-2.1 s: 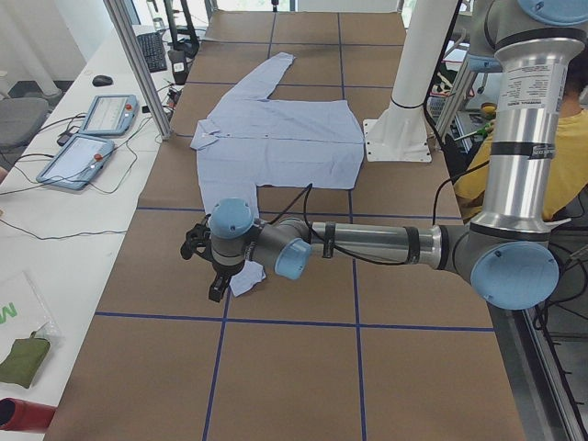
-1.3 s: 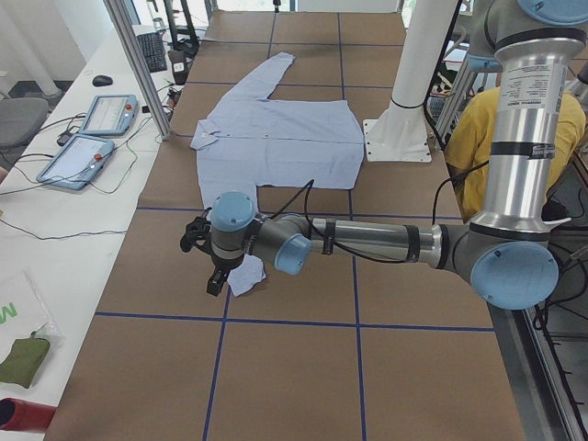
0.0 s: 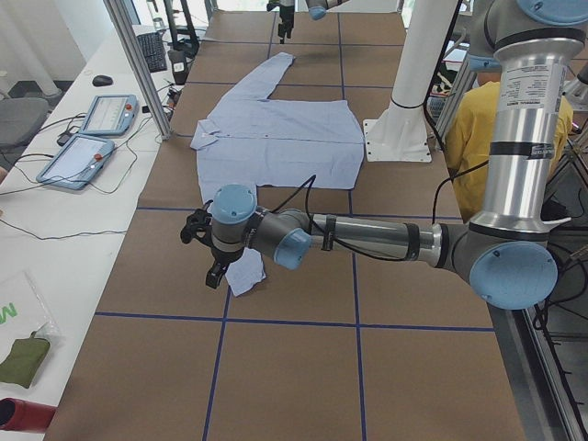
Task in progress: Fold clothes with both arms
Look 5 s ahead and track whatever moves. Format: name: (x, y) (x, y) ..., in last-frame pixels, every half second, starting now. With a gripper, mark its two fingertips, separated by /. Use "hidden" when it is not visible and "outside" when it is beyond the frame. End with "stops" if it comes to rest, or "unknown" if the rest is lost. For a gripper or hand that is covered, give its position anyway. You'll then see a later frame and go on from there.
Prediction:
robot's right gripper: (282, 44)/(289, 39) (284, 52)/(292, 48) (287, 56)/(295, 52) (287, 58)/(295, 54) (289, 59)/(292, 57) (287, 56)/(287, 55) (267, 65)/(267, 65) (249, 90)/(249, 90) (238, 111)/(238, 111) (241, 120)/(242, 120) (244, 125)/(244, 124)

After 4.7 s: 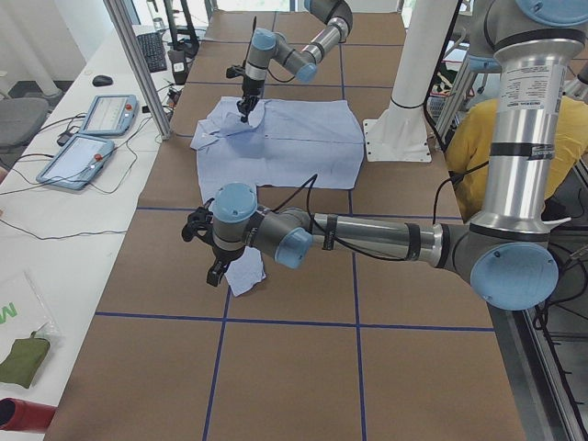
robot's left gripper: (217, 280)/(234, 253) (218, 281)/(234, 254) (221, 274)/(237, 247) (235, 267)/(241, 239) (258, 277)/(258, 251) (264, 285)/(263, 262) (267, 283)/(266, 261) (263, 284)/(262, 264) (257, 285)/(256, 268) (258, 283)/(257, 273) (253, 259)/(253, 259)
robot's right gripper: (243, 122)/(243, 122) (242, 128)/(246, 126) (235, 128)/(249, 123) (232, 109)/(245, 104) (239, 101)/(250, 96) (241, 99)/(252, 95) (242, 99)/(252, 95) stops

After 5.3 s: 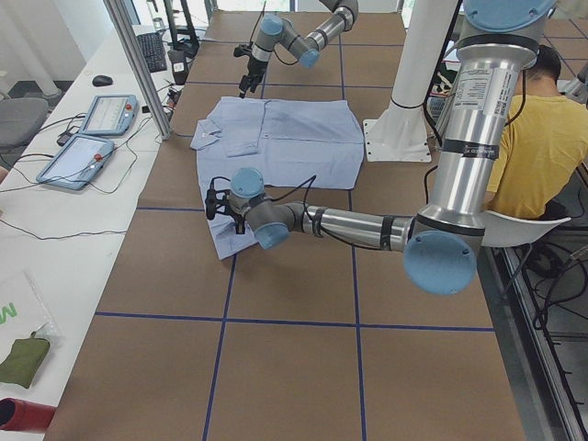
light blue shirt: (270, 154) (273, 150) (275, 146) stops
robot's left gripper: (240, 225)/(240, 225) (232, 149)/(232, 149) (246, 107)/(246, 106) (258, 96)/(258, 95) (263, 95)/(262, 92) (268, 100)/(263, 81) (275, 114)/(273, 94) (267, 126)/(266, 106) (265, 134)/(264, 114) stops
robot's right gripper: (242, 98)/(252, 93) (240, 81)/(249, 74) (244, 61)/(251, 53) (245, 59)/(252, 52) (246, 59)/(253, 52) (251, 63)/(257, 58) (280, 84)/(289, 81) (326, 94)/(334, 90) (340, 100)/(348, 95) (341, 105)/(349, 99) (340, 106)/(348, 100)

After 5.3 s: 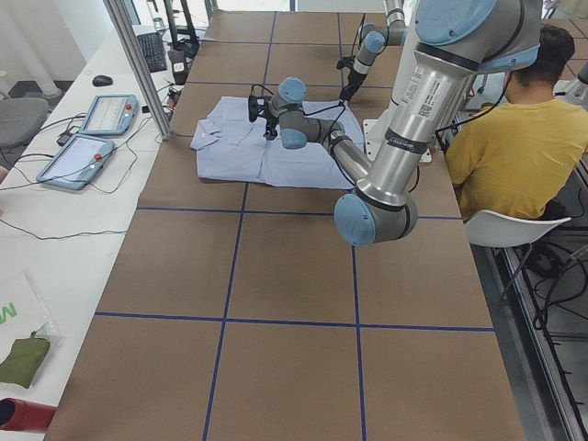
light blue shirt: (277, 142) (277, 142) (277, 142) (277, 142) (277, 142) (277, 142) (277, 142) (277, 142) (275, 140) (272, 139) (259, 140)
robot's left gripper: (265, 136)/(264, 116) (265, 136)/(265, 116) (276, 148)/(273, 128) (316, 165)/(311, 145) (337, 177)/(329, 158) (350, 188)/(342, 173) (351, 190)/(344, 177) (349, 189)/(345, 181) (347, 181)/(347, 181) (341, 161)/(341, 160) (297, 142)/(297, 141)
robot's right gripper: (340, 105)/(347, 101) (343, 104)/(344, 103) (343, 101)/(343, 101) (342, 100)/(342, 100) (342, 100)/(342, 100) (342, 101)/(342, 101) (342, 101)/(342, 101) (342, 101)/(342, 101) (341, 100)/(341, 100) (334, 91)/(334, 91) (308, 77)/(308, 77)

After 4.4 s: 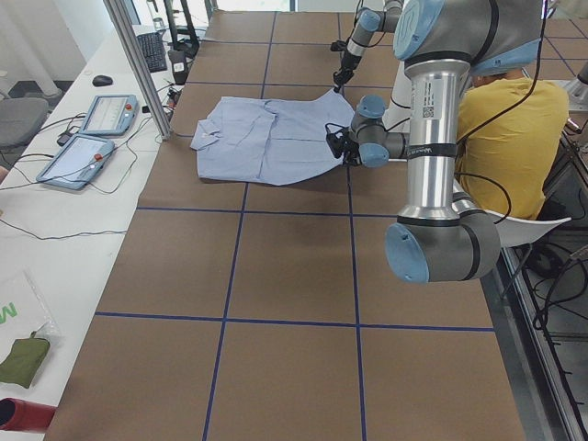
light blue shirt: (274, 139) (261, 140) (255, 140) (251, 140) (246, 140) stops
robot's left gripper: (344, 163)/(344, 163) (302, 143)/(301, 143) (265, 136)/(265, 136) (258, 137)/(258, 136) (240, 150)/(239, 150) (219, 159)/(219, 159) (211, 168)/(211, 168) (208, 175)/(203, 164) (203, 175)/(195, 156) (212, 169)/(204, 150) (219, 167)/(211, 146)
robot's right gripper: (336, 92)/(336, 92) (311, 78)/(312, 78) (283, 71)/(283, 71) (268, 69)/(268, 69) (252, 78)/(253, 78) (244, 88)/(244, 88) (240, 94)/(240, 94) (231, 94)/(235, 93) (219, 84)/(234, 82) (222, 86)/(237, 85) (250, 90)/(264, 89)

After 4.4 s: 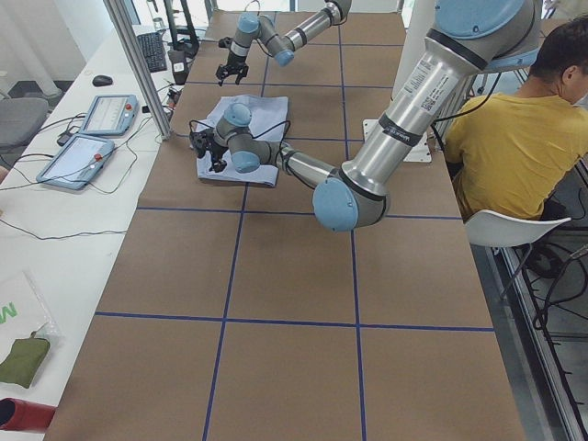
light blue shirt: (242, 141) (242, 141) (242, 141) (242, 141) (250, 137) (259, 133) (268, 129) (308, 121) (318, 118) stops
robot's left gripper: (211, 170)/(203, 150) (219, 167)/(211, 147) (219, 167)/(211, 146) (219, 167)/(211, 146) (219, 167)/(211, 147) (218, 167)/(210, 146) (224, 158)/(216, 138) (244, 154)/(236, 133) (278, 161)/(269, 142) (300, 168)/(291, 153) (307, 167)/(300, 155)
robot's right gripper: (221, 86)/(236, 84) (246, 90)/(260, 89) (275, 95)/(287, 93) (281, 98)/(292, 96) (283, 100)/(288, 100) (286, 98)/(286, 98) (314, 83)/(314, 83) (368, 75)/(369, 75) (356, 76)/(365, 70) (312, 79)/(325, 74) (303, 82)/(316, 77)

